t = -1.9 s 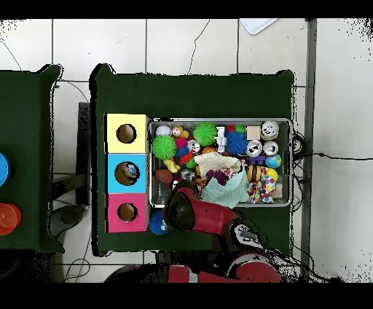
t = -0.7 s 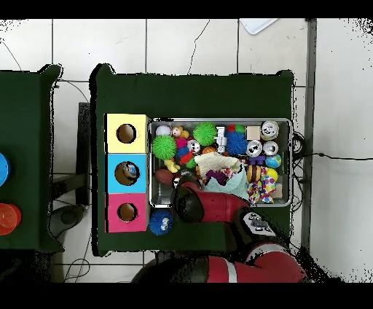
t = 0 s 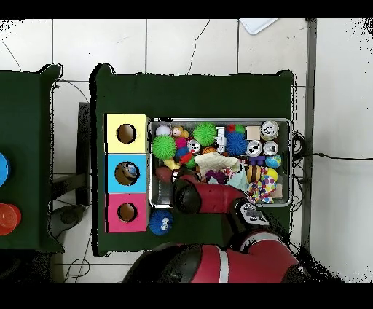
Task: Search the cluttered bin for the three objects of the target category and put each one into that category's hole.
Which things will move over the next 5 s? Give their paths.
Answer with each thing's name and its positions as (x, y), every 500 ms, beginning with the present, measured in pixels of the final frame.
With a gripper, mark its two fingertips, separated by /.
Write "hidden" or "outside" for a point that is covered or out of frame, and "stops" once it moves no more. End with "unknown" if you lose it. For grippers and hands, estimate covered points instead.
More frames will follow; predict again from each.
gripper: (187, 167)/(189, 167) (184, 182)/(184, 182) (184, 201)/(184, 201) (185, 205)/(189, 205) (181, 204)/(192, 205) (180, 204)/(191, 205) (180, 205)/(191, 204) (174, 203)/(185, 202) (164, 200)/(175, 198) (163, 198)/(173, 196) (163, 196)/(173, 194)

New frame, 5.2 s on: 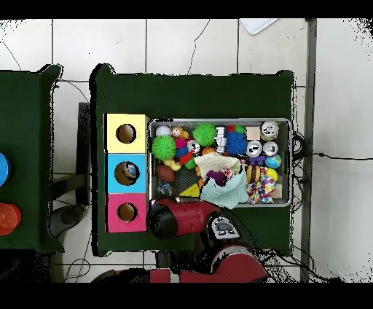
clear plastic bottle: (166, 191) (165, 190) (165, 189) (162, 191) (160, 194) (157, 192) (152, 188) (146, 184) (135, 178) (124, 173) (125, 169)
gripper: (163, 196)/(174, 194) (166, 193)/(174, 192) (169, 192)/(170, 192) (167, 196)/(169, 196) (166, 204)/(168, 204) (167, 200)/(169, 200) (156, 194)/(158, 194) (153, 190)/(156, 190) (145, 184)/(147, 184) (127, 180)/(130, 180) (132, 173)/(134, 173)

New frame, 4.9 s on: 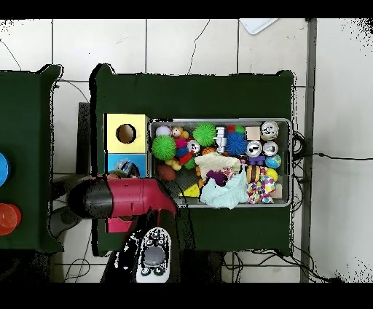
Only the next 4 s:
gripper: (130, 174)/(132, 174) (131, 172)/(134, 172) (126, 175)/(138, 175) (126, 175)/(138, 175) (124, 187)/(136, 187) (134, 196)/(148, 198) (185, 172)/(197, 174) (209, 181)/(220, 181) (205, 184)/(217, 185)

